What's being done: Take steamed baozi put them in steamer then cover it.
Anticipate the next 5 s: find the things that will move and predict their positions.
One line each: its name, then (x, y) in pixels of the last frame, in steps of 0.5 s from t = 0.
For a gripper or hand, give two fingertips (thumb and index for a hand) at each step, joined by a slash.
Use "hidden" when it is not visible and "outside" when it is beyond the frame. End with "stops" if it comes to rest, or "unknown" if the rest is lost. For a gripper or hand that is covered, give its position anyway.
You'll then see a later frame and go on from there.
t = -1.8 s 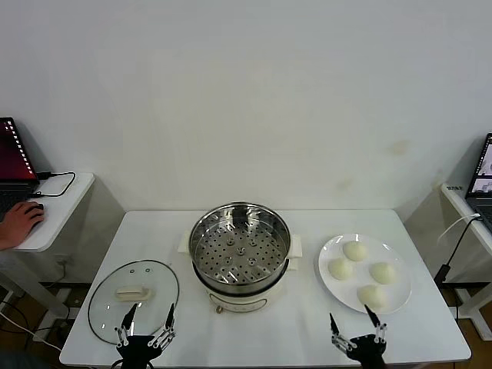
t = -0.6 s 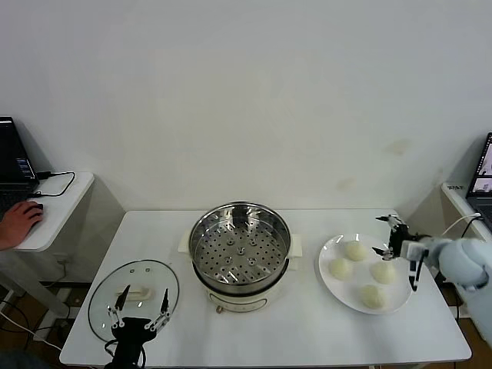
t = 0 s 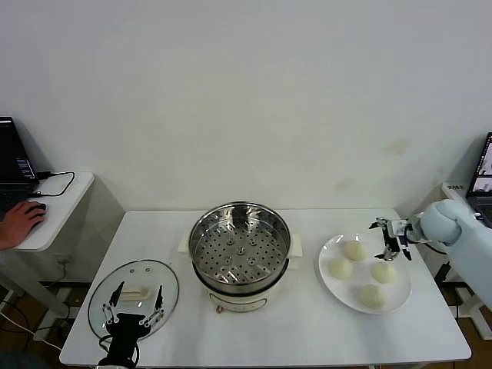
white baozi: (355, 251) (355, 251) (356, 245) (358, 239) (359, 234) (314, 224) (268, 214) (243, 217) (237, 224) stops
robot's right gripper: (370, 235)/(375, 261) (360, 240)/(365, 264) (356, 243)/(360, 263) (356, 243)/(359, 259) (360, 218)/(363, 235) (314, 183)/(319, 202) (252, 199)/(264, 216) (231, 218)/(247, 230) (229, 222)/(248, 230) (232, 208)/(255, 225) (291, 198)/(306, 224)

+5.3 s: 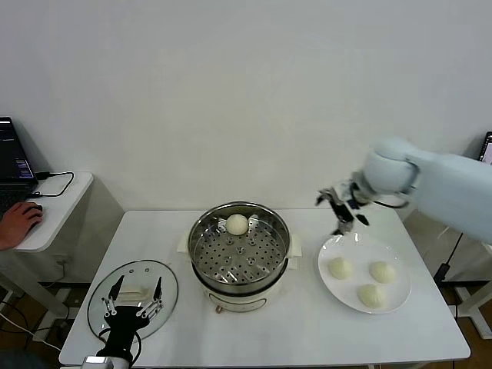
white baozi: (341, 268) (341, 268) (341, 268) (341, 268) (341, 267) (341, 252) (323, 218) (267, 211) (221, 231) (212, 242) (212, 245)
robot's left gripper: (123, 278)/(160, 280) (123, 280)/(160, 281) (122, 281)/(158, 282) (122, 280)/(158, 282) (122, 281)/(158, 282) (123, 280)/(159, 281) (124, 277)/(161, 279) (120, 273)/(157, 274) stops
robot's right gripper: (332, 216)/(344, 245) (352, 244)/(361, 272) (347, 259)/(355, 286) (343, 257)/(349, 283) (342, 260)/(346, 279) (348, 247)/(351, 265) (320, 201)/(322, 221) (256, 205)/(257, 225) (222, 226)/(223, 246) (218, 232)/(218, 256) (255, 210)/(259, 239)

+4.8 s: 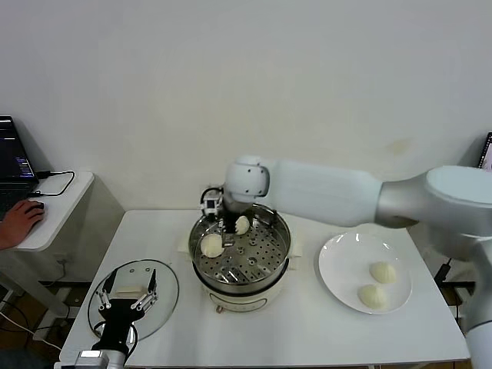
white baozi: (372, 296) (372, 296) (372, 296) (372, 296) (372, 296) (373, 296) (374, 284) (354, 221) (282, 216) (250, 242) (230, 263)
robot's left gripper: (117, 271)/(155, 272) (119, 270)/(157, 273) (119, 275)/(157, 277) (117, 280)/(155, 281) (117, 279)/(155, 281) (118, 280)/(155, 281) (118, 278)/(156, 279) (118, 273)/(156, 276) (110, 272)/(149, 273) stops
robot's right gripper: (230, 217)/(232, 245) (307, 220)/(315, 249) (366, 260)/(378, 291) (378, 279)/(390, 309) (373, 283)/(384, 312) (372, 288)/(380, 311) (374, 272)/(381, 293) (348, 207)/(352, 229) (275, 211)/(285, 232) (233, 243)/(250, 260) (221, 261)/(242, 272)

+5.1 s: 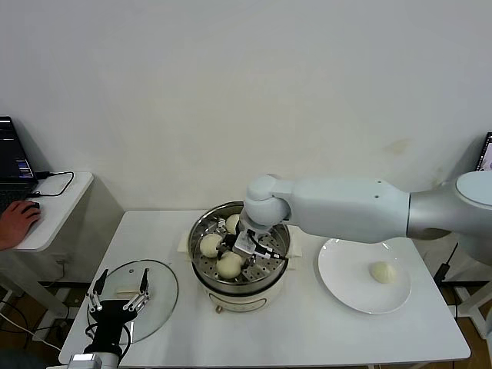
white baozi: (383, 272) (383, 272) (383, 272) (383, 272) (383, 272) (383, 272) (383, 272) (383, 271) (385, 265) (355, 227) (320, 225)
robot's right gripper: (222, 262)/(243, 273) (222, 257)/(250, 270) (251, 224)/(272, 248) (334, 223)/(346, 252) (377, 249)/(388, 277) (387, 262)/(396, 289) (386, 263)/(392, 289) (387, 266)/(391, 284) (388, 260)/(391, 275) (363, 220)/(364, 236) (299, 196)/(299, 213)

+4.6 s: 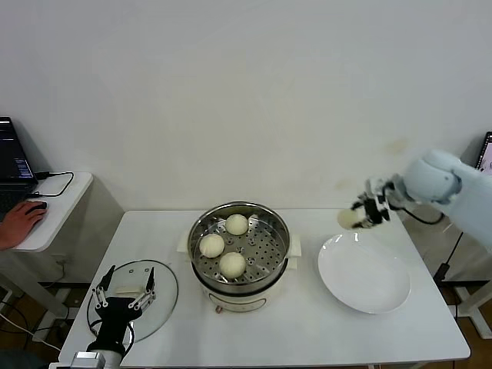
white baozi: (349, 219) (313, 227) (277, 234) (257, 240) stops
robot's left gripper: (114, 268)/(153, 270) (113, 269)/(151, 270) (112, 268)/(151, 269) (112, 269)/(150, 270) (113, 268)/(151, 270) (115, 271)/(153, 272) (116, 278)/(154, 279) (107, 276)/(141, 287) (109, 291)/(125, 309) (115, 288)/(122, 306) (119, 279)/(123, 297)
robot's right gripper: (352, 210)/(353, 227) (287, 199)/(288, 216) (261, 224)/(262, 240) (261, 232)/(263, 252) (267, 214)/(267, 243) (290, 196)/(279, 225) (322, 186)/(296, 206) (408, 248)/(374, 252) (436, 273)/(399, 272) (442, 287)/(405, 284) (444, 293)/(407, 290)

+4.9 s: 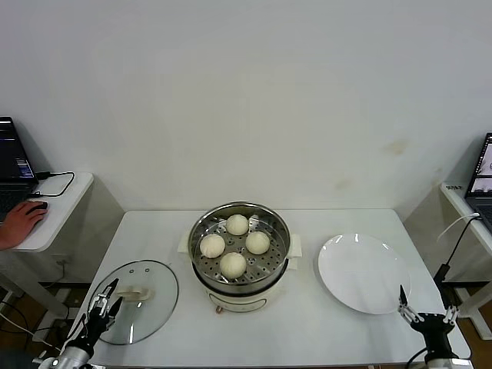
glass lid with cream handle: (133, 302) (134, 301) (134, 300) (136, 296) (133, 295) (127, 295) (113, 281) (122, 258) (158, 244) (202, 237) (230, 234)
human hand: (16, 210)/(28, 201) (12, 211)/(23, 202) (8, 213)/(19, 203) (7, 213)/(18, 203) (8, 213)/(18, 203) (4, 212)/(16, 202) outside outside outside outside outside
robot's left gripper: (119, 281)/(123, 299) (123, 274)/(127, 291) (127, 266)/(131, 284) (128, 265)/(133, 279) (131, 272)/(132, 275) (126, 273)/(126, 275) (106, 261)/(107, 263) (105, 226)/(106, 228) (155, 213)/(156, 216) (202, 206)/(202, 208) (230, 206)/(230, 208)
robot's right gripper: (444, 292)/(407, 289) (444, 296)/(407, 293) (442, 297)/(405, 294) (440, 299)/(403, 296) (438, 300)/(401, 298) (433, 299)/(396, 298) (422, 297)/(386, 298) (411, 293)/(375, 295) (402, 291)/(368, 292) (393, 293)/(359, 295) (390, 295)/(357, 297)

